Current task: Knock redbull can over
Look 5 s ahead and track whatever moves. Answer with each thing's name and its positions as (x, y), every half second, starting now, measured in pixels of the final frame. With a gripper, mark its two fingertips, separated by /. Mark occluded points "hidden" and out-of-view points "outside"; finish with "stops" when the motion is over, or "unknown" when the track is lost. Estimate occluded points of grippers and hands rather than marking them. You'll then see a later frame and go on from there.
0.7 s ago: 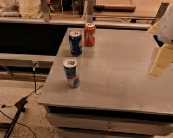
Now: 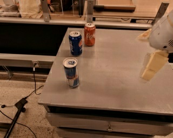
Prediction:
blue and silver Red Bull can: (71, 73) (71, 73) (71, 73) (71, 73) (71, 73) (71, 73) (71, 73) (71, 73) (71, 74) (72, 71) (77, 61)
robot gripper: (144, 81)/(137, 39) (123, 86)/(115, 44) (109, 88)/(101, 44) (100, 90)/(95, 46) (90, 92)/(89, 53) (79, 93)/(82, 58) (73, 97)/(76, 60) (71, 95)/(74, 61) (68, 88)/(71, 66) (68, 79)/(71, 66) (74, 70)/(76, 57)

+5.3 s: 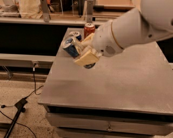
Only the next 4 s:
blue and silver Red Bull can: (78, 52) (74, 54) (83, 60) (90, 61) (98, 62) (104, 63) (105, 65) stops
robot gripper: (75, 62)/(77, 49) (72, 65)/(74, 51) (83, 69)/(84, 55) (91, 69)/(92, 56) (99, 70)/(100, 57) (104, 72)/(105, 57) (106, 75)/(107, 53) (110, 77)/(107, 47) (117, 78)/(110, 44)

